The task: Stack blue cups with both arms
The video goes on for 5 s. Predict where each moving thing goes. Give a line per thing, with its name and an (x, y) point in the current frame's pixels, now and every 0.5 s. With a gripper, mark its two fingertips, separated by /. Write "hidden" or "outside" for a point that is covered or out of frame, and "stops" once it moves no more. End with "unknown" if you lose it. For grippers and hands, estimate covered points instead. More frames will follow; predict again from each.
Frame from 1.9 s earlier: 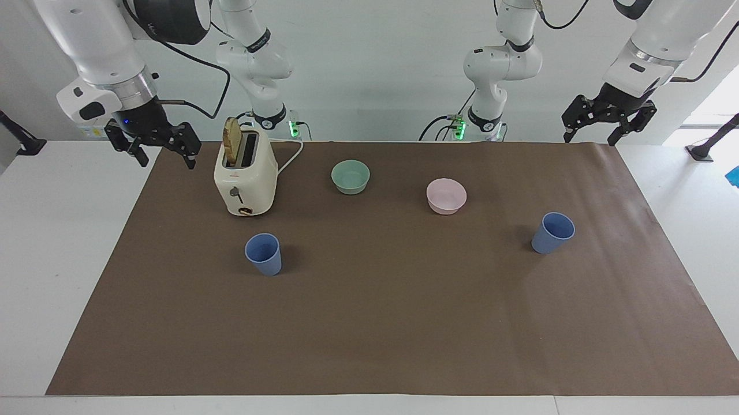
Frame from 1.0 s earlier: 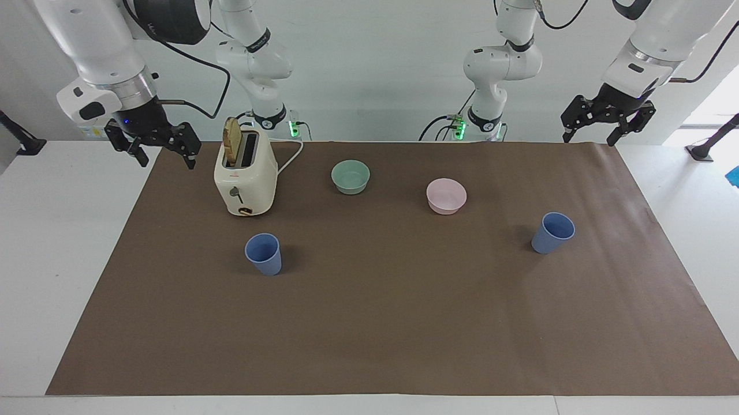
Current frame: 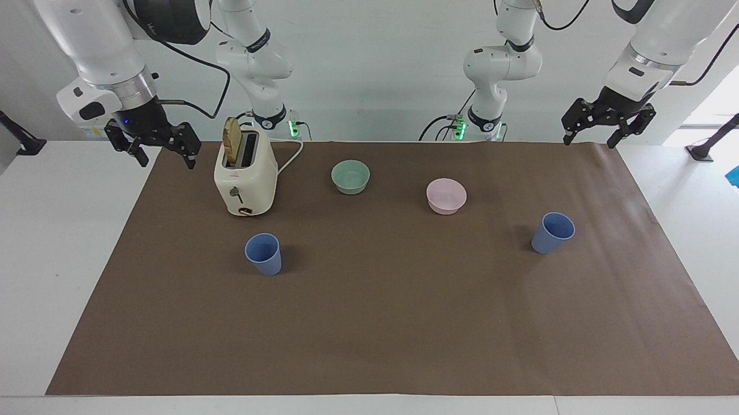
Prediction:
blue cup: (553, 233) (553, 233) (553, 233) (553, 233) (553, 233) (553, 233) (553, 233) (558, 233) (530, 236) (465, 231) (419, 233)
robot's left gripper: (569, 143)/(610, 145) (587, 160)/(627, 161) (603, 183)/(640, 181) (593, 202)/(628, 200) (572, 224)/(604, 222) (562, 228)/(591, 223) (560, 228)/(580, 224) (571, 227)/(573, 227) (553, 229)/(555, 229) (474, 222)/(476, 222) (428, 227)/(429, 226)

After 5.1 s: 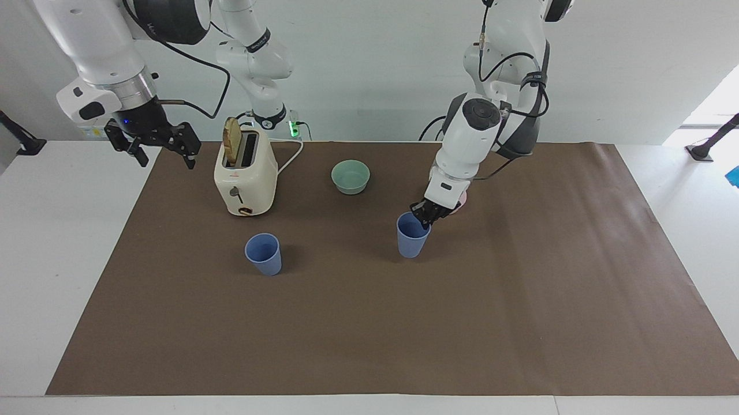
blue cup: (263, 254) (263, 254) (263, 254) (263, 254) (263, 254) (263, 254) (263, 254) (263, 254) (263, 254) (283, 245) (336, 226)
robot's left gripper: (425, 228)/(427, 228) (413, 230)/(415, 230) (411, 232)/(412, 232) (407, 235)/(430, 230) (462, 221)/(496, 216) (515, 198)/(552, 199) (541, 173)/(579, 174) (558, 149)/(600, 149) (563, 145)/(605, 145) stops
robot's right gripper: (147, 164)/(190, 166) (146, 164)/(190, 166) (146, 164)/(190, 166) (148, 166)/(192, 168) (181, 207)/(221, 206) (208, 247)/(244, 245) (226, 249)/(260, 247) (237, 252)/(260, 250) (249, 255)/(250, 255) (259, 248)/(260, 248) (323, 225)/(325, 225)

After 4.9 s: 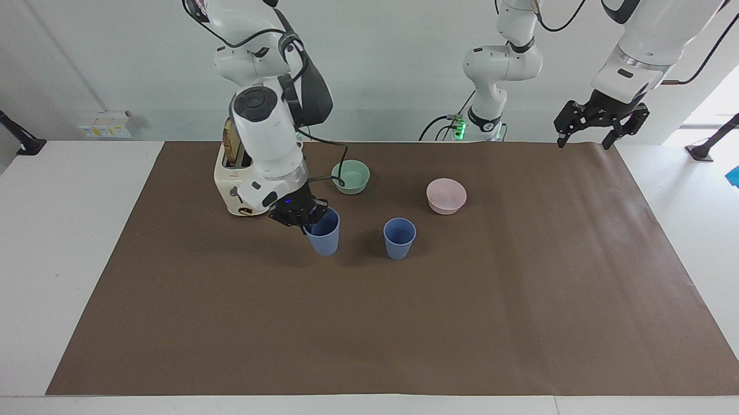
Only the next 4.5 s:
blue cup: (323, 232) (371, 210) (394, 209) (396, 215) (397, 222) (399, 230) stops
robot's right gripper: (305, 232)/(307, 232) (360, 209)/(362, 209) (378, 208)/(380, 208) (379, 217)/(381, 216) (381, 222)/(382, 222) (383, 233)/(384, 233) (375, 231)/(400, 226) (343, 222)/(378, 216) (240, 205)/(281, 202) (164, 183)/(206, 184)

